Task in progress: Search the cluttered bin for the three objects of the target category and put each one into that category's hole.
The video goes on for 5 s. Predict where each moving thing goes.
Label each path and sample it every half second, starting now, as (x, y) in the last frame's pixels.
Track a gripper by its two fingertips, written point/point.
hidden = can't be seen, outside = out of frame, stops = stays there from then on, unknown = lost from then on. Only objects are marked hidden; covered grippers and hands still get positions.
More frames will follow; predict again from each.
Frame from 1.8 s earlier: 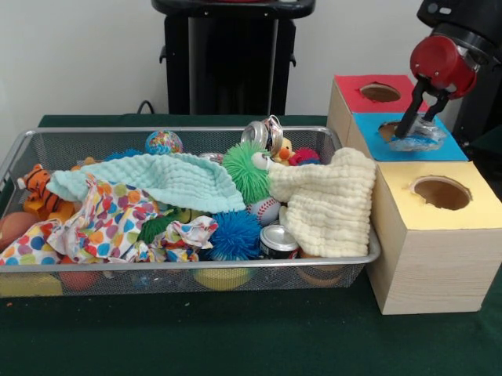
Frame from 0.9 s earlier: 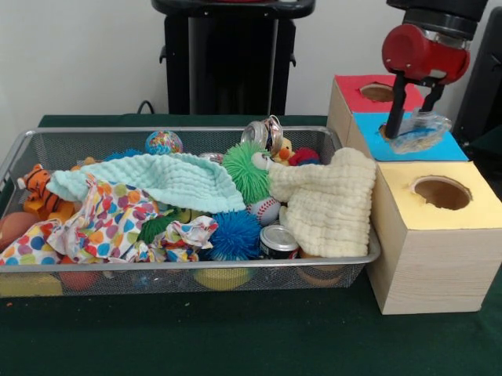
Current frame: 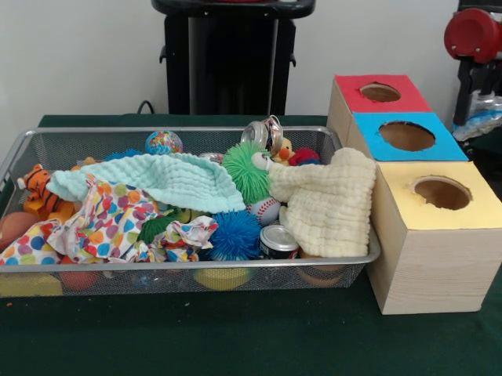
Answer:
crushed clear plastic bottle: (483, 116) (482, 113) (477, 111) (468, 106) (460, 102) (458, 99) (450, 96) (437, 93) (435, 93) (443, 91) (441, 90)
gripper: (478, 121)/(466, 123) (479, 117)/(465, 121) (469, 120)/(453, 124) (461, 113)/(444, 118) (455, 108)/(437, 114) (452, 108)/(433, 114) (444, 102)/(425, 109) (432, 100)/(412, 109) (427, 100)/(406, 109) (440, 98)/(420, 108) (437, 98)/(417, 108)

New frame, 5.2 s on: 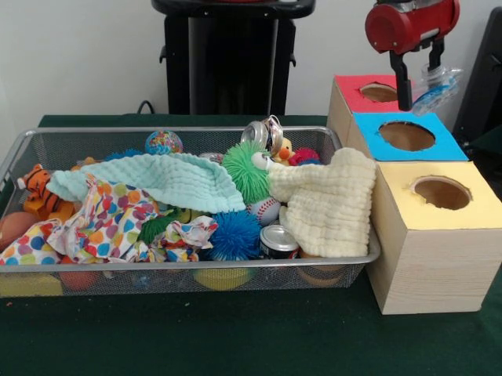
crushed clear plastic bottle: (437, 89) (426, 92) (417, 98) (419, 99) (421, 101) (420, 102) (419, 103) (419, 107) (418, 107) (412, 111) (410, 112)
gripper: (431, 97)/(410, 107) (418, 100)/(397, 110) (414, 106)/(395, 117) (416, 106)/(397, 118) (418, 109)/(399, 120) (416, 109)/(397, 121) (416, 110)/(397, 122) (415, 114)/(396, 126) (415, 114)/(396, 126) (406, 119)/(399, 123) (404, 121)/(397, 126)

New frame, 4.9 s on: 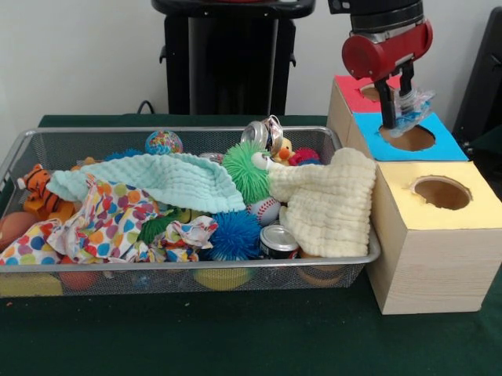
crushed clear plastic bottle: (410, 111) (409, 118) (408, 138) (403, 136) (403, 136) (409, 139) (420, 167) (415, 157) stops
gripper: (404, 120)/(397, 125) (403, 122)/(396, 127) (401, 120)/(383, 133) (396, 122)/(378, 134) (396, 122)/(378, 134) (411, 119)/(396, 130) (416, 119)/(401, 129) (395, 119)/(379, 129) (378, 117)/(362, 126) (392, 113)/(379, 122) (406, 101)/(390, 111)

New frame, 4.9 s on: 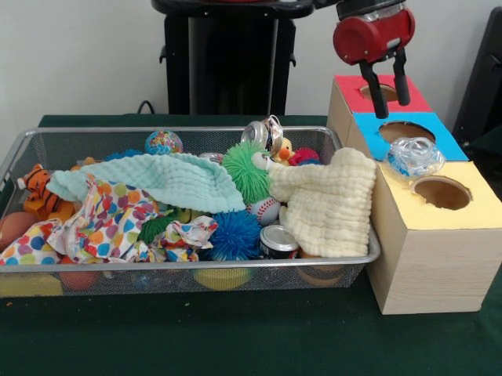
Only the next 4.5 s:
gripper: (404, 104)/(389, 114) (406, 81)/(388, 91) (418, 56)/(401, 67) (472, 44)/(460, 56) outside outside (497, 38)/(482, 53) (496, 55)/(479, 72) outside outside

